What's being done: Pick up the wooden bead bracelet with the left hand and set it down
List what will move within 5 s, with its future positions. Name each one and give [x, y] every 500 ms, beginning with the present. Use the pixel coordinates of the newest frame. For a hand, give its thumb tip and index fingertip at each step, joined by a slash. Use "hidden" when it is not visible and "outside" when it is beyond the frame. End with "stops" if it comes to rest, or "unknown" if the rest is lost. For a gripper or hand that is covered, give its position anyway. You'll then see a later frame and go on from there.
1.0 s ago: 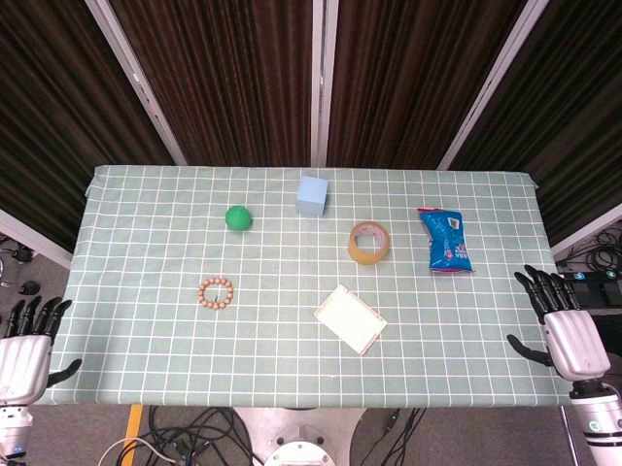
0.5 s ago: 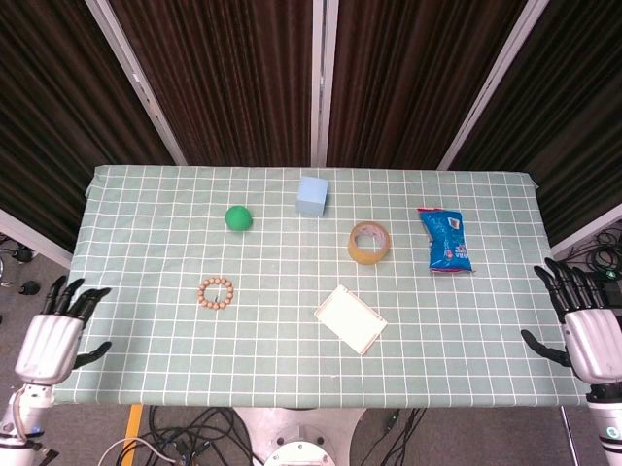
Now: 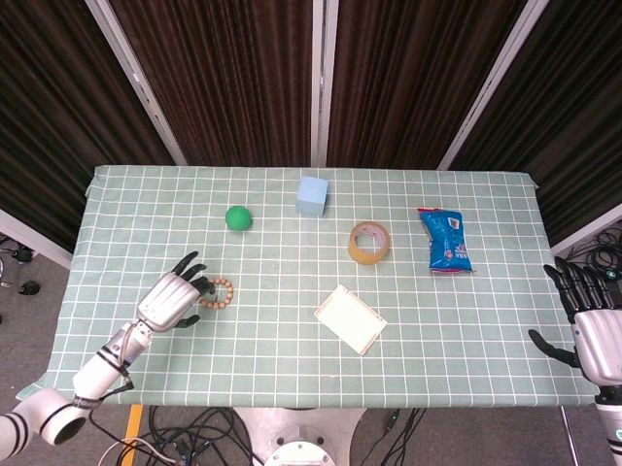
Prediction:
left robot hand: [198, 317]/[213, 288] [213, 318]/[225, 294] [214, 311]/[222, 295] [213, 306]/[219, 293] [217, 301]/[220, 292] [208, 280]/[217, 286] [201, 270]/[220, 283] [192, 265]/[221, 279] [197, 269]/[221, 281] [209, 278]/[221, 290] [216, 285]/[221, 291]
right robot hand: [531, 331]/[544, 266] [532, 334]/[546, 268] [532, 334]/[546, 269] [532, 335]/[548, 269] [534, 337]/[551, 271] [534, 337]/[551, 271] [535, 338]/[553, 272] [537, 338]/[556, 273] [539, 339]/[558, 275] stops

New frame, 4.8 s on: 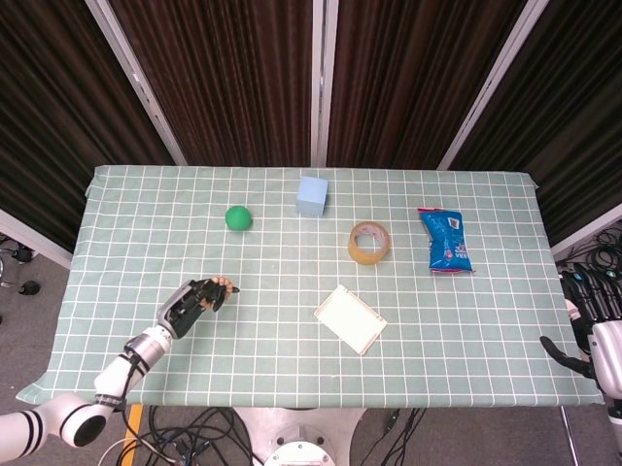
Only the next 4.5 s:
wooden bead bracelet: [216, 292] [213, 291] [212, 292] [214, 292] [218, 292] [218, 289] [219, 285] [223, 284] [222, 281] [226, 320]
left robot hand: [216, 284]/[222, 291] [216, 285]/[220, 291] [207, 281]/[217, 290] [204, 279]/[218, 289] [209, 278]/[222, 288] [210, 275]/[229, 286] [210, 273]/[232, 284] [220, 298]/[239, 292] [217, 301]/[235, 289] [201, 305]/[212, 270]
right robot hand: [541, 338]/[563, 274] [539, 338]/[560, 274] [539, 338]/[559, 274] [539, 338]/[559, 274] [539, 339]/[560, 274] [539, 339]/[560, 274] [539, 340]/[560, 275] [541, 340]/[562, 275] [537, 339]/[557, 274] [535, 338]/[550, 274]

